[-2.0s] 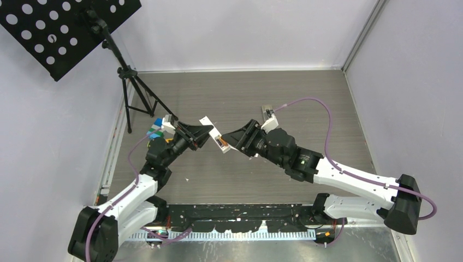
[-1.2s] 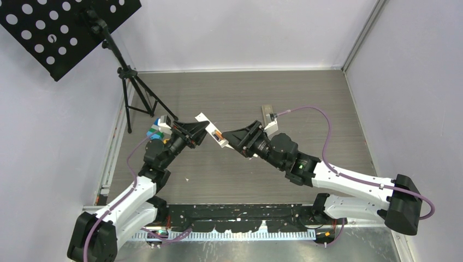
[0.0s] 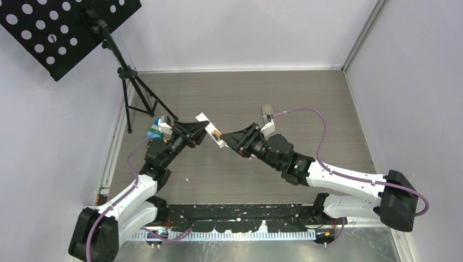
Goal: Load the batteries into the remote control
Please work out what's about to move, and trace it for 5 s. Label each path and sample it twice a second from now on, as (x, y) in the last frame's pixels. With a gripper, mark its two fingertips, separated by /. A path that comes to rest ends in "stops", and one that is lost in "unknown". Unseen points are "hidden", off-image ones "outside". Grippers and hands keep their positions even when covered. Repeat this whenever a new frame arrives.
white remote control: (211, 130) (211, 131) (211, 135) (211, 139) (214, 145) (226, 156) (237, 166) (239, 170) stops
orange and black battery: (218, 135) (217, 136) hidden hidden hidden hidden hidden hidden hidden (249, 174) (249, 174)
robot's left gripper: (210, 125)/(209, 121) (210, 126)/(209, 122) (210, 128)/(209, 125) (211, 137)/(211, 135) (211, 139)/(212, 137) (209, 145)/(212, 140) (203, 154)/(211, 146) stops
robot's right gripper: (221, 136)/(224, 140) (219, 138)/(221, 140) (218, 140)/(223, 143) (217, 146)/(227, 145) (214, 157)/(226, 150) (217, 158)/(223, 153) (244, 173)/(248, 168) (245, 177)/(249, 171) (241, 170)/(249, 159) (243, 155)/(251, 145) (240, 152)/(246, 144)

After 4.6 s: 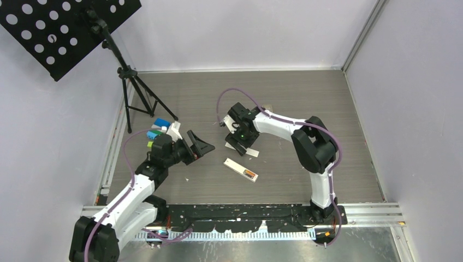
white battery cover: (242, 149) (242, 149) (242, 149) (242, 149) (243, 148) (243, 149) (240, 149) (228, 147) (222, 147) (220, 134) (222, 122)
robot's left gripper: (203, 154)/(213, 146) (204, 152)/(214, 144) (204, 151)/(215, 144) (204, 151)/(214, 144) (204, 151)/(214, 145) (205, 153)/(215, 147) (210, 149)/(219, 145) (217, 150)/(223, 145) (223, 144)/(223, 144) (223, 136)/(223, 136) (225, 116)/(225, 116)
robot's right gripper: (242, 155)/(249, 145) (241, 151)/(244, 145) (239, 153)/(245, 144) (231, 147)/(238, 138) (224, 144)/(228, 139) (225, 143)/(228, 139) (226, 139)/(230, 135) (216, 132)/(221, 131) (209, 132)/(216, 131) (223, 130)/(236, 132) (227, 126)/(232, 132)

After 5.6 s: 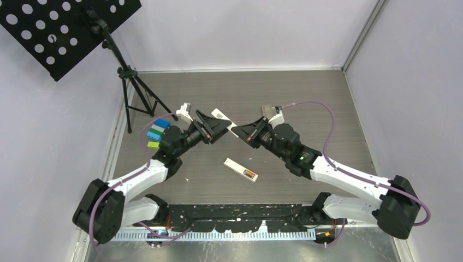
white remote control: (241, 170) (241, 170) (241, 170) (238, 170) (235, 169) (234, 169) (234, 169) (233, 168) (231, 166) (229, 163) (228, 162)
white battery cover: (227, 123) (267, 151) (285, 173) (274, 170) (263, 165) (266, 178) (264, 184) (257, 177) (250, 166) (242, 155) (237, 151)
orange and black battery: (249, 174) (249, 174) (249, 174) (246, 174) (242, 174) (242, 174) (242, 174) (241, 172) (239, 168) (238, 164) (237, 162)
robot's left gripper: (227, 128)/(230, 120) (207, 159)/(222, 154) (209, 162)/(223, 158) (217, 159)/(225, 157) (212, 156)/(219, 154) (212, 153)/(222, 152) (215, 155)/(224, 153) (217, 156)/(224, 154) (213, 159)/(220, 157) (200, 156)/(214, 153) (198, 155)/(214, 150)
robot's right gripper: (233, 129)/(234, 129) (265, 151)/(265, 151) (280, 174)/(281, 174) (266, 176)/(267, 177) (254, 166)/(255, 166) (268, 174)/(268, 174) (263, 186)/(264, 187) (261, 178)/(261, 178) (260, 165)/(260, 165) (256, 152)/(256, 152) (237, 157)/(238, 157)

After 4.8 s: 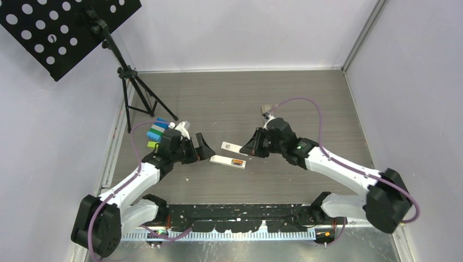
white battery cover: (238, 149) (235, 154) (232, 158) (230, 159) stops
robot's left gripper: (198, 157)/(214, 152) (200, 155)/(214, 150) (203, 155)/(213, 152) (203, 156)/(213, 154) (205, 159)/(213, 156) (207, 159)/(214, 157) (210, 158)/(215, 157) (210, 158)/(215, 157) (212, 158)/(217, 157) (215, 157)/(219, 157) (215, 157)/(219, 157)
robot's right gripper: (242, 151)/(242, 151) (232, 156)/(232, 156) (234, 159)/(234, 160) (235, 162)/(235, 162) (237, 161)/(237, 162) (238, 162)/(238, 163) (239, 162)/(240, 163) (244, 162)/(251, 165) (250, 165)/(255, 167) (248, 164)/(253, 166) (250, 166)/(250, 166)

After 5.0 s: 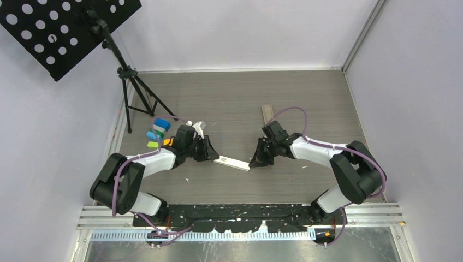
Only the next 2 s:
robot's left gripper: (215, 157)/(219, 157) (215, 155)/(218, 154) (211, 154)/(216, 153) (190, 138)/(209, 136) (159, 158)/(180, 157)
robot's right gripper: (250, 166)/(250, 166) (247, 167)/(247, 167) (248, 158)/(251, 160) (277, 135)/(293, 142) (353, 138)/(371, 150)

